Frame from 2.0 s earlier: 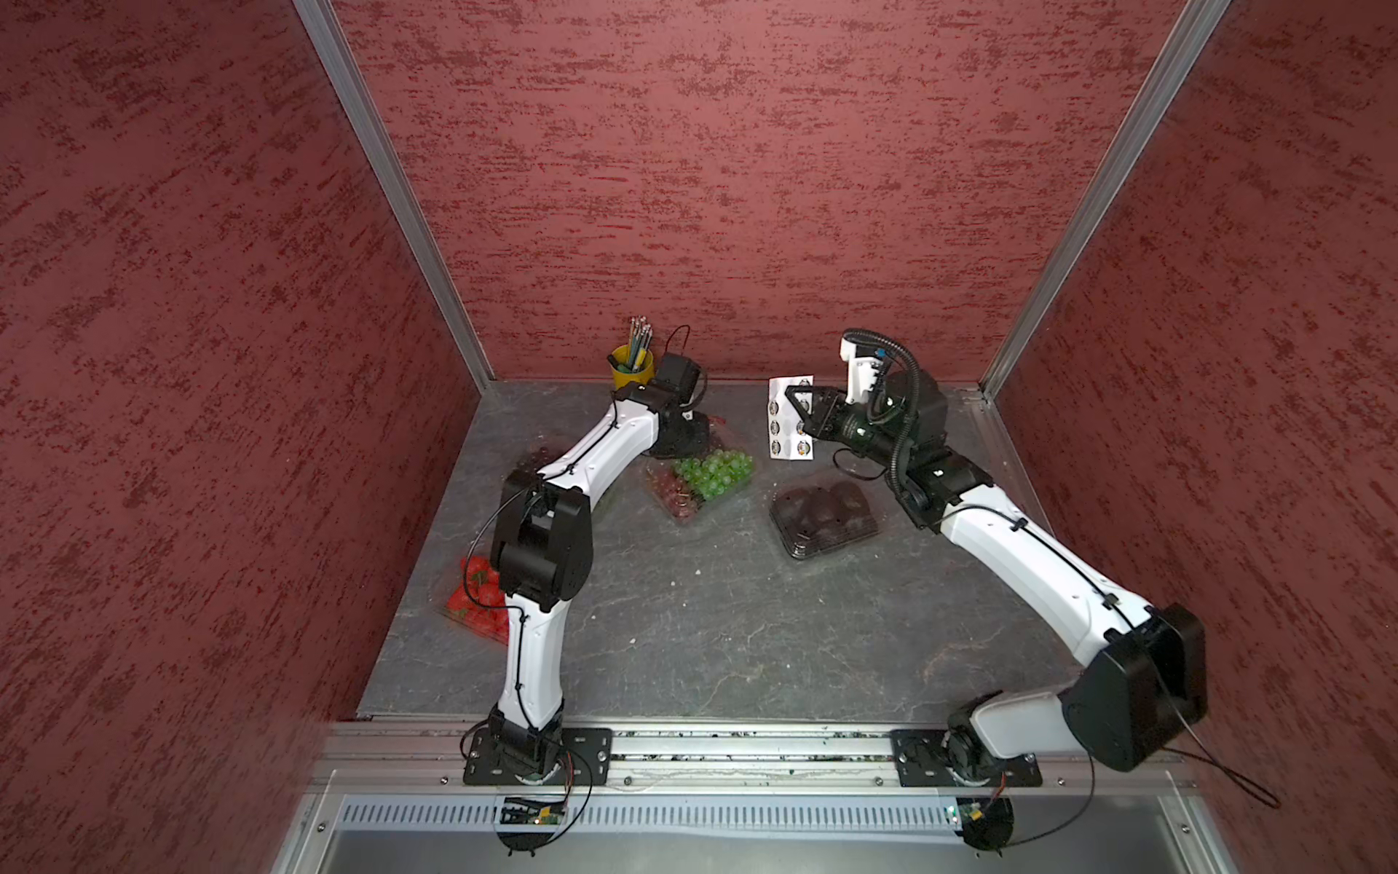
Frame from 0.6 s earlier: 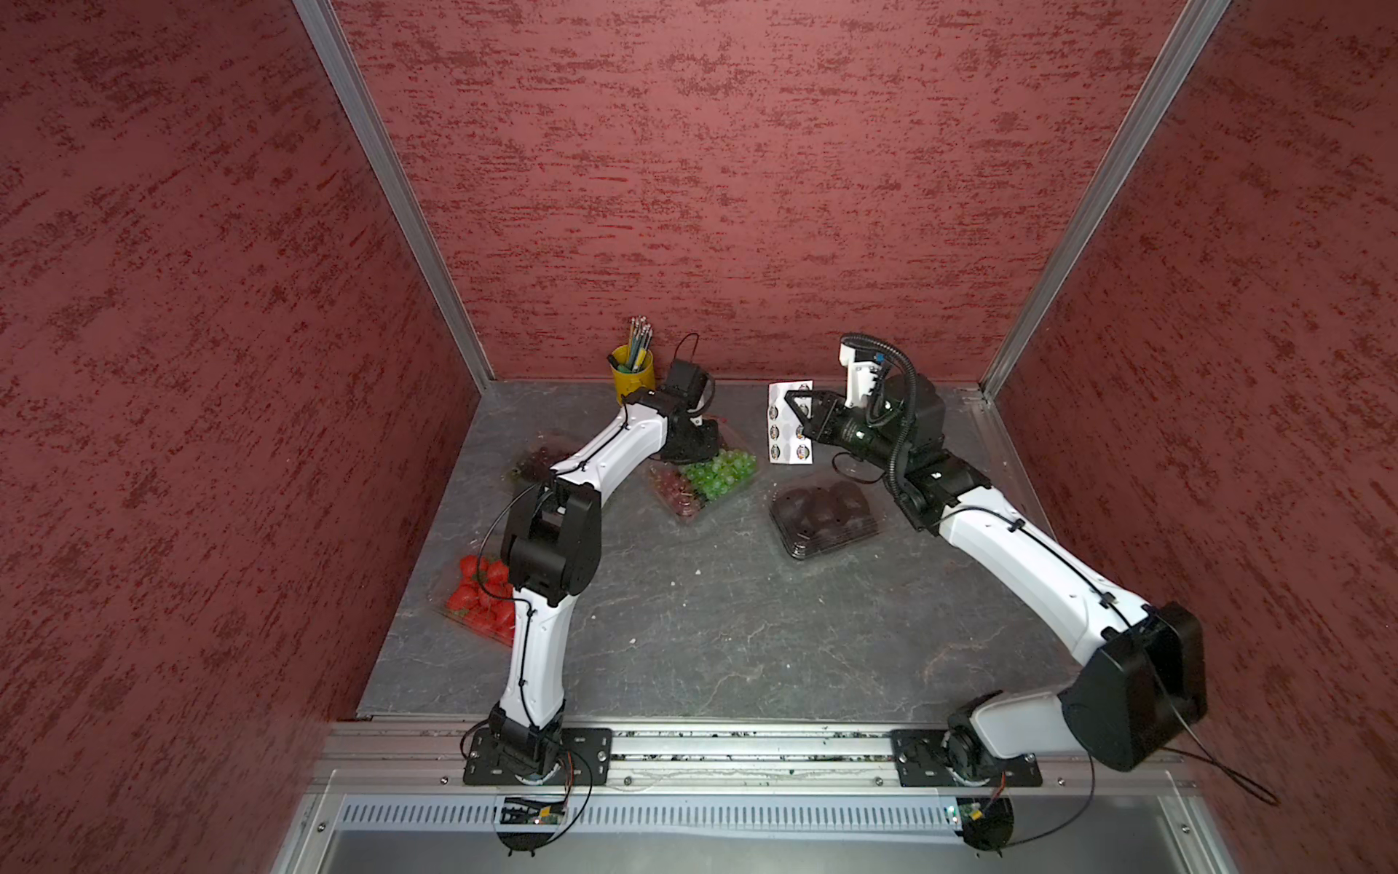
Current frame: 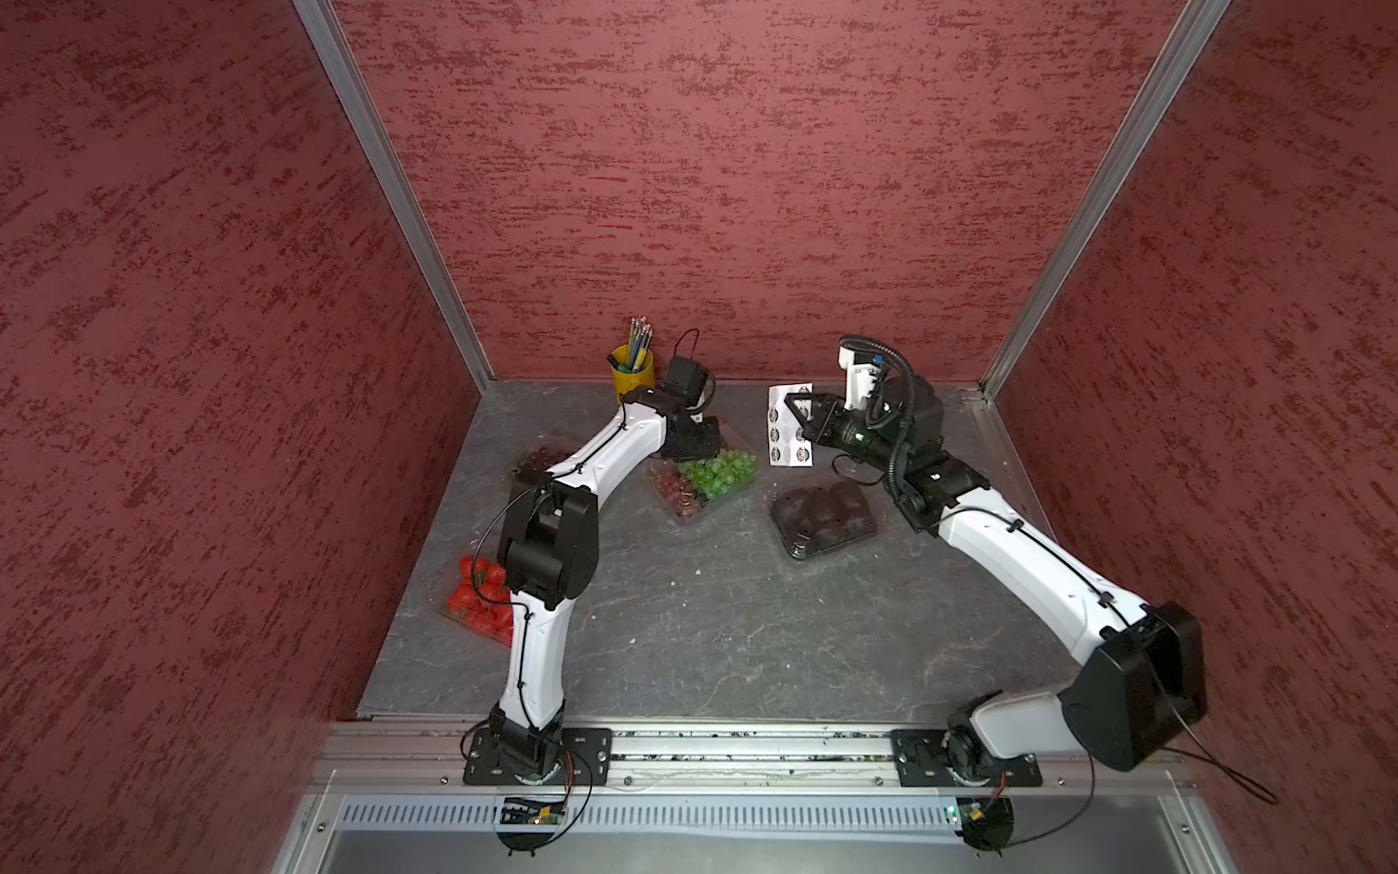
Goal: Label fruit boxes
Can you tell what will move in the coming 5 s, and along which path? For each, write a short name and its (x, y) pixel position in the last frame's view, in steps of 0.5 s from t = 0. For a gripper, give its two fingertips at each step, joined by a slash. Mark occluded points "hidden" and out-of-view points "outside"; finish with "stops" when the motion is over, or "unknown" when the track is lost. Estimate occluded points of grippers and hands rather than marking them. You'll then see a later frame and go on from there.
white sticker sheet: (791, 424) (791, 424) (791, 424) (791, 424) (789, 426) (787, 419) (778, 402) stops
round fruit sticker: (773, 415) (773, 415) (773, 415) (773, 415) (773, 417) (770, 408) (758, 389) stops
robot's left gripper: (700, 453)/(717, 451) (707, 454)/(719, 453) (707, 460)/(719, 458) (718, 462)/(729, 460) (710, 446)/(723, 443) (696, 421)/(720, 409) (718, 380)/(729, 365) (743, 380)/(747, 373) (754, 383)/(755, 381) (756, 384)/(756, 384) (747, 373)/(747, 373)
robot's right gripper: (787, 398)/(787, 399) (787, 398)/(787, 398) (787, 397)/(787, 397) (787, 397)/(787, 397) (787, 401)/(787, 401) (784, 395)/(784, 395) (782, 364)/(782, 364) (776, 366)/(776, 366) (776, 372)/(776, 372) (778, 372)/(778, 372) (773, 385)/(772, 385)

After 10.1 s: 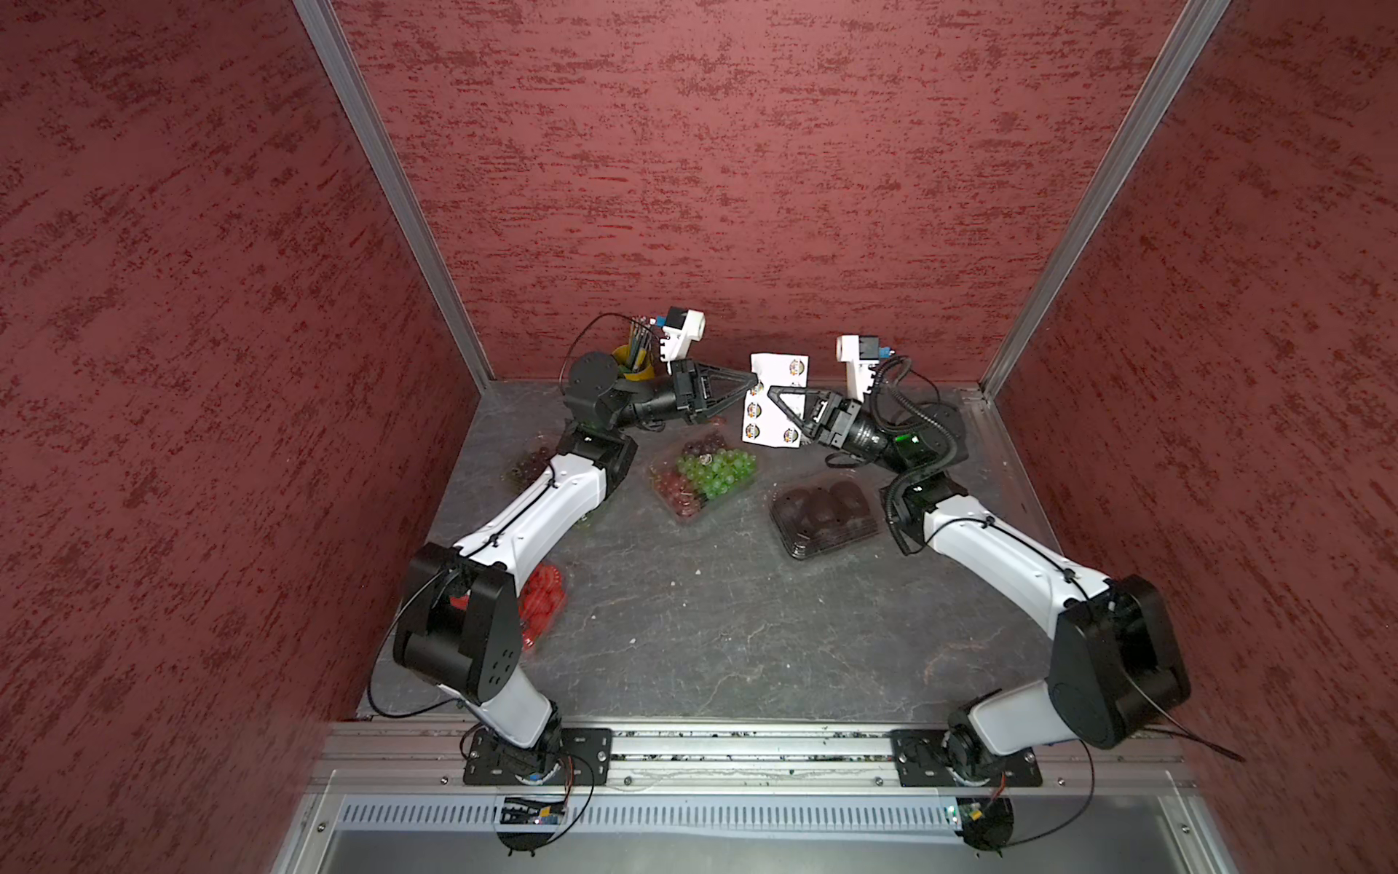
robot's left gripper: (757, 382)/(757, 381) (767, 383)/(767, 383) (770, 383)/(770, 383) (745, 384)/(747, 379) (733, 396)/(747, 388) (741, 406)/(765, 407) (750, 412)/(774, 416) (720, 397)/(744, 397) (725, 401)/(751, 401) (718, 398)/(742, 397) (703, 402)/(719, 399)

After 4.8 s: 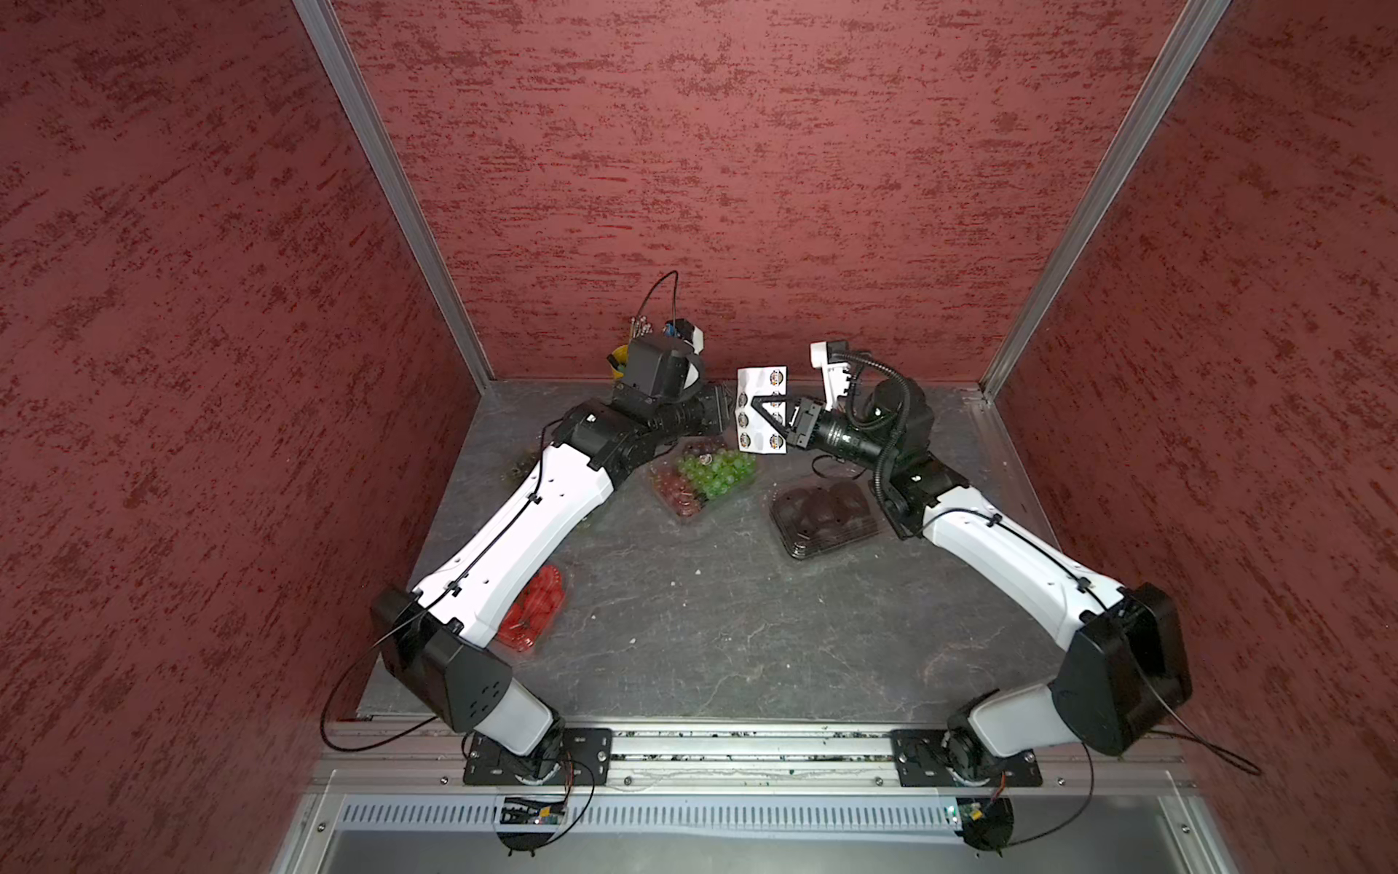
white sticker sheet: (760, 411) (760, 404) (754, 404) (752, 404) (749, 407) (737, 401) stops
round fruit sticker: (743, 400) (741, 393) (734, 391) (732, 393) (729, 396) (720, 392) (711, 395) stops
robot's left gripper: (708, 401)/(733, 399) (704, 399)/(712, 395) (717, 395)/(722, 392) (737, 393)/(742, 390) (734, 395)/(739, 392) (693, 397)/(704, 391) (707, 391)/(722, 386) (702, 400)/(716, 397) (693, 400)/(706, 397) (692, 400)/(705, 396) (704, 396)/(707, 395)
robot's right gripper: (751, 403)/(751, 403) (751, 398)/(751, 398) (745, 395)/(745, 395) (743, 396)/(743, 396) (739, 399)/(739, 399) (729, 393)/(730, 393) (720, 399)/(720, 399) stops

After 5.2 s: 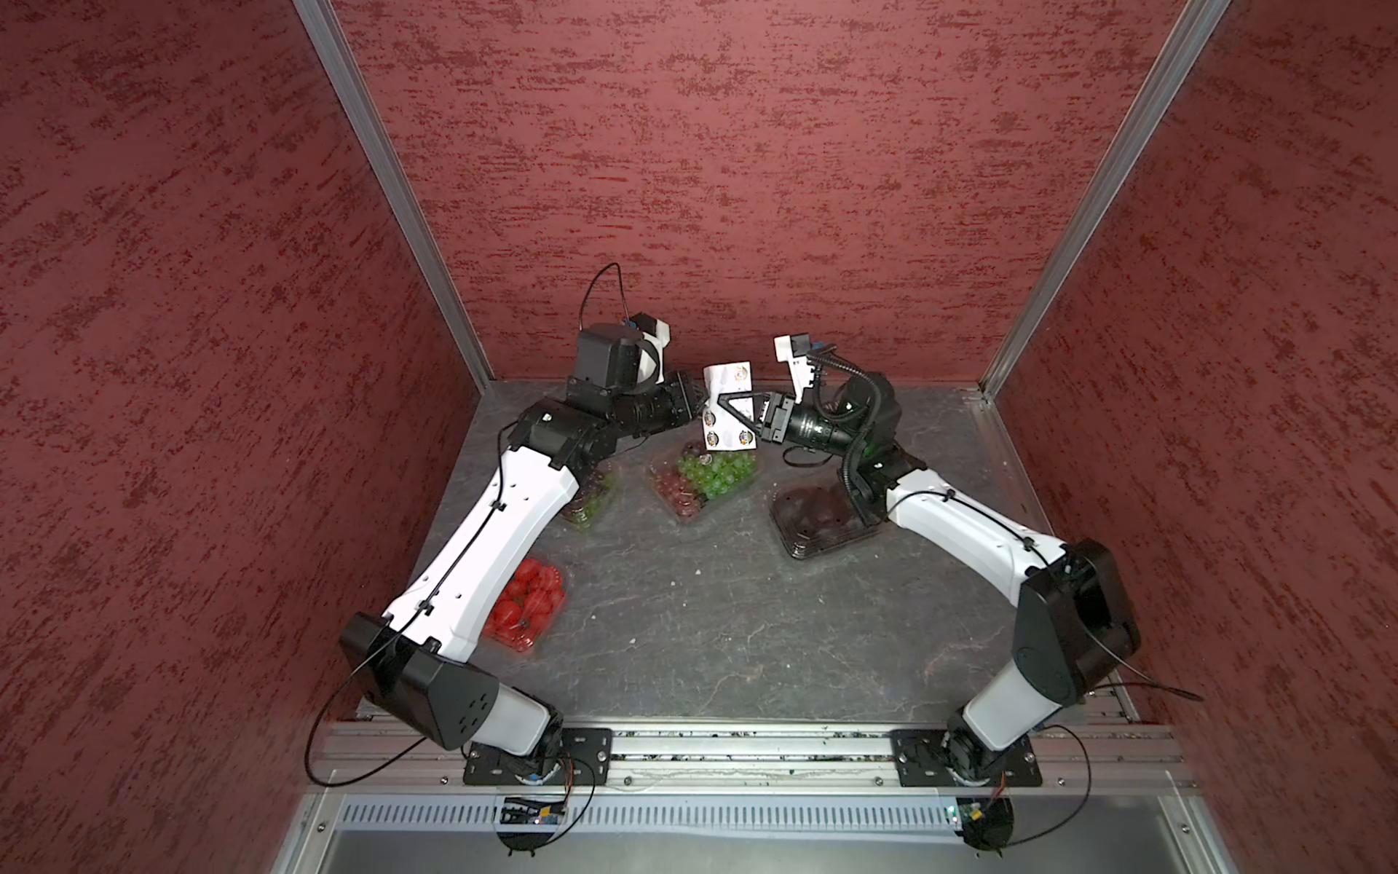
white sticker sheet: (730, 406) (730, 410) (757, 420) (837, 438) (885, 461) (902, 470) (911, 476) stops
robot's left gripper: (706, 394)/(706, 394) (692, 393)/(692, 393) (704, 405)/(704, 405) (758, 452)/(758, 452) (805, 478)/(805, 478) (817, 492)/(817, 492) (817, 502)/(817, 502) (821, 502)/(821, 502) (821, 507)/(821, 507) (826, 508)/(826, 508) (829, 509)/(834, 510)
robot's right gripper: (718, 399)/(718, 399) (720, 399)/(720, 399) (743, 412)/(743, 412) (834, 427)/(834, 427) (885, 452)/(885, 452) (901, 461)/(901, 461) stops

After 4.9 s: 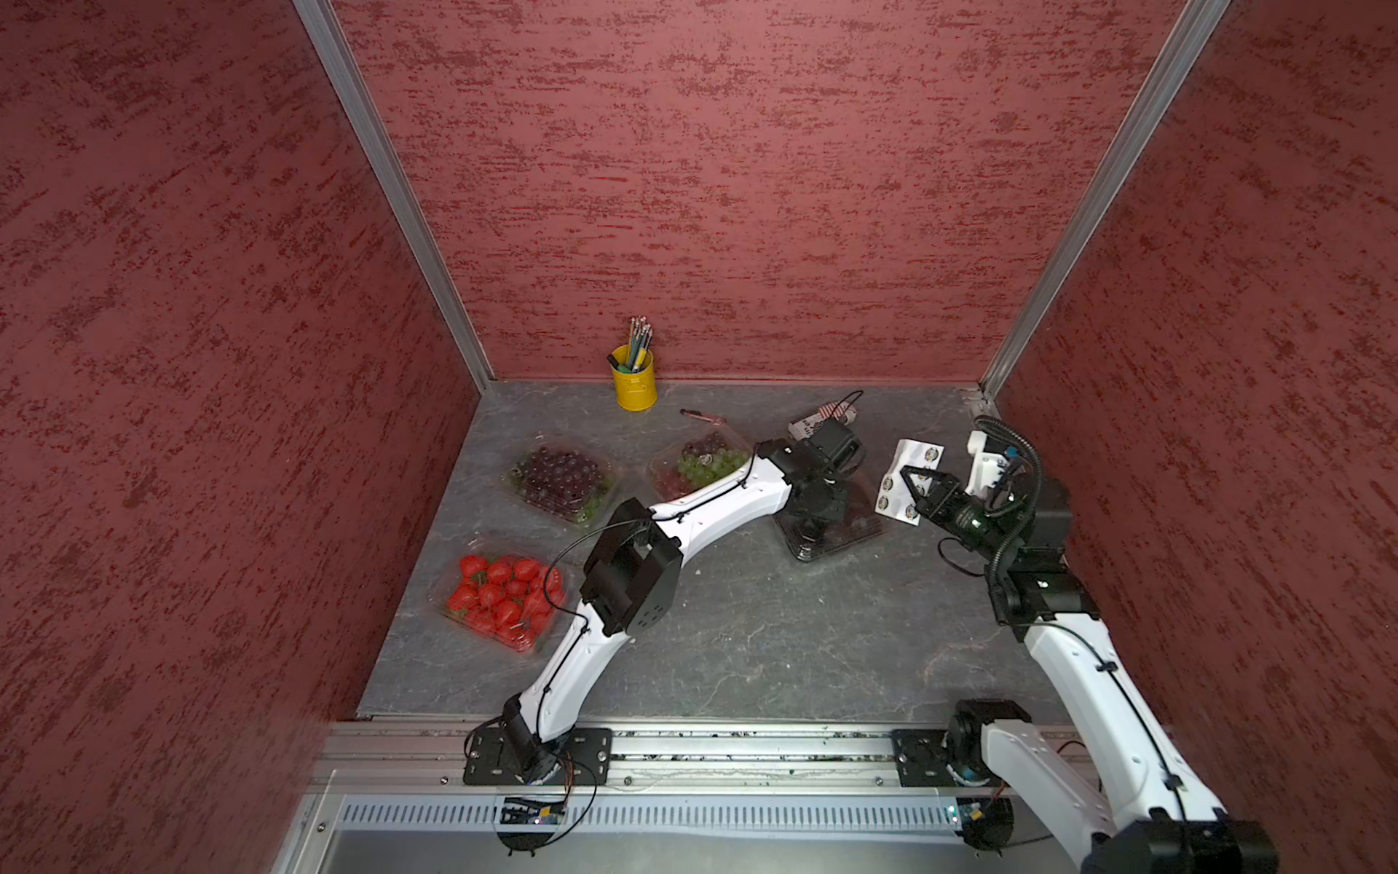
white sticker sheet: (909, 481) (909, 481) (907, 481) (892, 475) (830, 450) (745, 411) (731, 396) stops
robot's left gripper: (829, 509)/(833, 510) (834, 513)/(841, 514) (838, 513)/(845, 514) (802, 473)/(813, 472) (726, 454)/(752, 443) (675, 427)/(688, 414) (686, 406)/(692, 396) (701, 407)/(705, 400) stops
robot's right gripper: (901, 471)/(901, 471) (901, 471)/(901, 471) (902, 470)/(902, 470) (893, 467)/(893, 467) (823, 442)/(823, 442) (740, 403)/(740, 403) (725, 386)/(725, 386) stops

